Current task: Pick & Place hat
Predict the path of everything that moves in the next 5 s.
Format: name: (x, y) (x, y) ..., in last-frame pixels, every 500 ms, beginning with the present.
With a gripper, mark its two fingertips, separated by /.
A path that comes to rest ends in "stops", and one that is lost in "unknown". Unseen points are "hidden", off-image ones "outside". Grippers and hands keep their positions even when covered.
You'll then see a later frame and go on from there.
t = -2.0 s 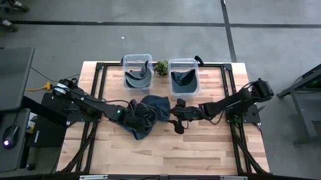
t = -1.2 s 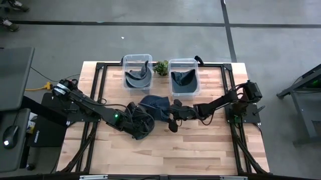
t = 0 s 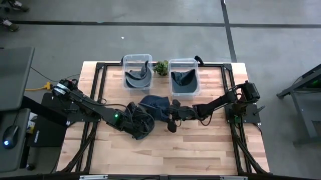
dark blue cap: (155, 108) (155, 108) (156, 108) (156, 107) (160, 108) (165, 110) (169, 112) (174, 114) (179, 116) (181, 114) (183, 112)
robot's left gripper: (147, 110)/(151, 118) (147, 110)/(151, 118) (147, 111)/(151, 118) (147, 111)/(151, 118) (147, 111)/(151, 119) (148, 112)/(152, 119) (148, 110)/(152, 117) (148, 109)/(153, 117) (148, 108)/(153, 114) (153, 103)/(159, 109) (163, 100)/(167, 107)
robot's right gripper: (160, 119)/(161, 113) (159, 119)/(160, 113) (156, 120)/(158, 114) (159, 119)/(159, 115) (161, 116)/(161, 116) (166, 115)/(166, 115) (171, 115)/(171, 115) (177, 119)/(177, 119) (181, 118)/(181, 118) (183, 114)/(183, 114) (184, 113)/(184, 113)

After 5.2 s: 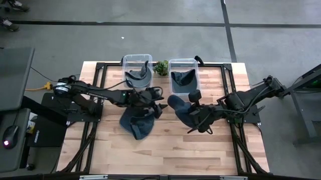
dark blue cap: (184, 111) (183, 108) (183, 104) (183, 100) (183, 99) (183, 97) (183, 94) (180, 90) (178, 85) (176, 80) (177, 79)
robot's left gripper: (164, 99)/(168, 105) (168, 97)/(170, 103) (172, 98)/(172, 106) (174, 101)/(172, 109) (174, 103)/(174, 104) (174, 102)/(174, 103) (174, 100)/(174, 101) (173, 95)/(173, 95) (167, 89)/(167, 89) (170, 87)/(170, 87) (172, 85)/(172, 85)
robot's right gripper: (184, 111)/(184, 111) (187, 108)/(187, 108) (189, 108)/(189, 108) (188, 99)/(188, 99) (187, 95)/(187, 95) (189, 92)/(189, 90) (202, 92)/(203, 82) (202, 103)/(202, 95) (198, 106)/(198, 99) (199, 104)/(199, 98) (194, 103)/(194, 98)

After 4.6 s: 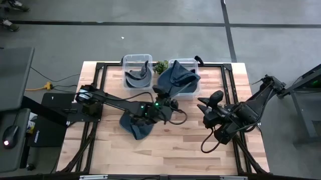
dark blue cap: (177, 79) (177, 78) (177, 78) (177, 78) (177, 78) (178, 76) (182, 72) (186, 66) (186, 67) (189, 67) (191, 67)
robot's left gripper: (171, 86)/(171, 86) (171, 85)/(171, 85) (171, 85)/(171, 85) (171, 85)/(171, 85) (171, 85)/(171, 85) (172, 85)/(172, 85) (167, 83)/(169, 86) (151, 80)/(155, 83) (148, 79)/(156, 83) (153, 74)/(160, 79) (163, 81)/(169, 87)
robot's right gripper: (198, 104)/(199, 98) (193, 104)/(192, 99) (191, 96)/(189, 91) (187, 91)/(185, 86) (187, 89)/(187, 89) (188, 88)/(188, 88) (191, 83)/(191, 83) (193, 80)/(193, 79) (194, 80)/(194, 80) (196, 80)/(196, 80) (203, 77)/(203, 77)

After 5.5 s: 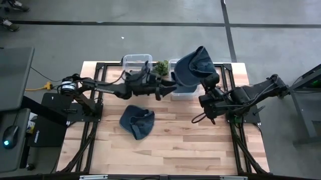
dark blue cap: (194, 67) (191, 69) (187, 71) (184, 73) (182, 70) (179, 71) (186, 69) (193, 68) stops
robot's left gripper: (177, 83)/(177, 87) (174, 78)/(175, 82) (173, 77)/(174, 79) (173, 76)/(173, 77) (171, 74)/(171, 74) (166, 73)/(166, 73) (181, 74)/(181, 74) (185, 75)/(185, 75) stops
robot's right gripper: (202, 80)/(202, 80) (196, 85)/(196, 84) (192, 88)/(192, 87) (192, 88)/(192, 87) (193, 89)/(193, 86) (198, 89)/(199, 84) (205, 95)/(205, 91) (200, 96)/(199, 92) (193, 90)/(192, 87) (194, 93)/(193, 90) (193, 90)/(192, 87)

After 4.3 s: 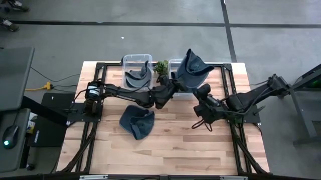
dark blue cap: (193, 70) (193, 71) (193, 71) (193, 73) (195, 73) (196, 72) (195, 72) (190, 74) (186, 75) (184, 76) (184, 77)
robot's left gripper: (184, 74)/(184, 74) (183, 75)/(183, 75) (183, 75)/(184, 75) (184, 76)/(184, 76) (187, 76)/(189, 77) (185, 77)/(193, 84) (175, 83)/(181, 92) (174, 99)/(179, 109) (176, 112)/(179, 123) stops

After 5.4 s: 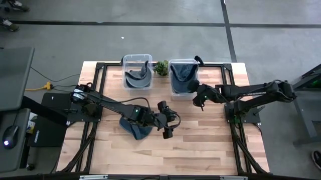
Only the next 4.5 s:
robot's left gripper: (177, 113)/(179, 125) (177, 113)/(179, 124) (169, 104)/(173, 115) (153, 100)/(160, 109) (147, 106)/(154, 115) (170, 130)/(171, 142) (166, 123)/(165, 135) (151, 114)/(152, 124) (142, 107)/(146, 115) (137, 106)/(142, 114)
robot's right gripper: (192, 85)/(190, 84) (198, 82)/(196, 81) (200, 85)/(199, 82) (195, 100)/(195, 96) (186, 116)/(185, 112) (184, 117)/(183, 112) (184, 117)/(183, 113) (174, 122)/(173, 118) (166, 121)/(165, 117) (158, 119)/(158, 112)

